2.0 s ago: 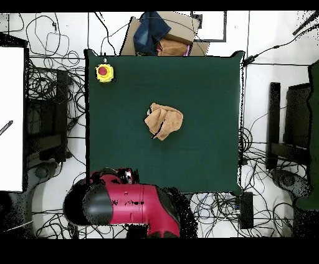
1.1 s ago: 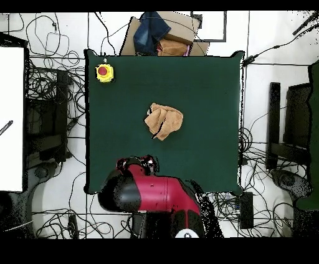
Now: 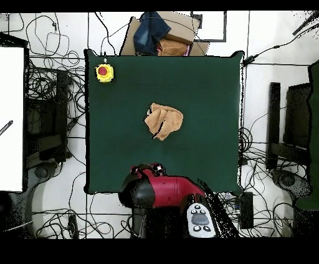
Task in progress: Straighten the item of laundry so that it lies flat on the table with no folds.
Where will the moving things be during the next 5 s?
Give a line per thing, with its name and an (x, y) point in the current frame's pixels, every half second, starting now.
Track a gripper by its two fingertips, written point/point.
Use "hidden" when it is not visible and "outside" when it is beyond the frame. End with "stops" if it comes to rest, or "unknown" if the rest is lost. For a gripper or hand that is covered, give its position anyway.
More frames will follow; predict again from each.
gripper: (146, 166)/(156, 164) (146, 166)/(156, 164) (150, 159)/(159, 157) (150, 153)/(159, 151) (147, 150)/(156, 148) (149, 150)/(157, 148) (151, 145)/(160, 143) (152, 140)/(161, 138) (152, 136)/(161, 134) (156, 128)/(165, 129) (159, 124)/(168, 126)

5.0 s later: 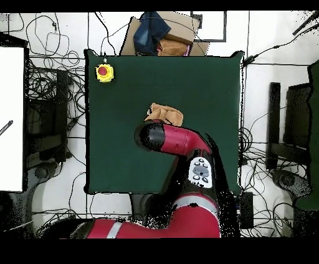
gripper: (159, 124)/(168, 127) (153, 129)/(162, 132) (157, 138)/(165, 141) (160, 141)/(168, 143) (161, 143)/(169, 145) (158, 142)/(166, 145) (159, 140)/(167, 143) (159, 138)/(168, 140) (159, 135)/(168, 137) (159, 132)/(168, 134) (160, 131)/(168, 134)

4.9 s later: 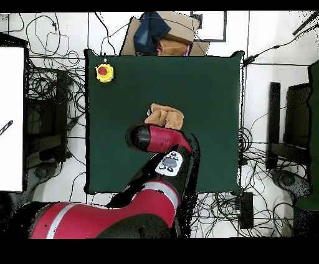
gripper: (160, 131)/(168, 133) (160, 133)/(168, 135) (160, 134)/(168, 136) (160, 134)/(168, 136) (160, 134)/(168, 136) (160, 135)/(167, 137) (164, 136)/(164, 136) (164, 136)/(164, 136) (164, 134)/(164, 134) (165, 130)/(165, 130) (163, 132)/(163, 132)

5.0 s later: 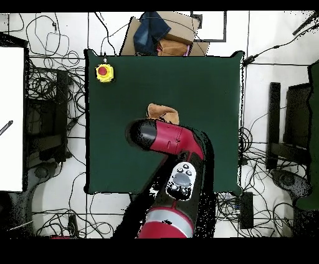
tan towel: (161, 122) (156, 124) (150, 129) (153, 132) (160, 133) (158, 136) (162, 134) (161, 135) (157, 134) (157, 134) (153, 134)
gripper: (164, 130)/(164, 130) (158, 135)/(158, 135) (144, 143)/(144, 143) (147, 148)/(147, 148) (162, 152)/(162, 152) (161, 153)/(161, 153) (163, 147)/(163, 147) (163, 147)/(163, 147) (159, 146)/(159, 146) stops

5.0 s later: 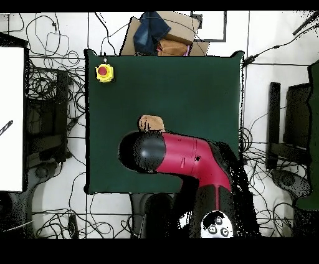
tan towel: (153, 134) (150, 134) (145, 135) (137, 141) (135, 142) stops
gripper: (156, 146)/(156, 146) (150, 146)/(150, 146) (138, 148)/(138, 148) (131, 150)/(142, 149) (131, 150)/(142, 149) (140, 149)/(151, 148) (143, 148)/(153, 148) (143, 145)/(153, 145) (146, 143)/(156, 142) (146, 138)/(156, 136) (146, 133)/(155, 131)

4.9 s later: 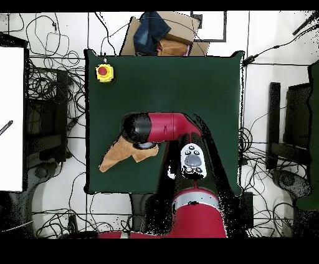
gripper: (146, 134)/(156, 132) (146, 131)/(155, 129) (141, 131)/(150, 128) (139, 125)/(148, 122) (136, 124)/(143, 118) (137, 120)/(144, 113) (139, 111)/(146, 105) (144, 106)/(151, 100) (147, 107)/(154, 101) (147, 106)/(154, 100) (145, 101)/(152, 96)

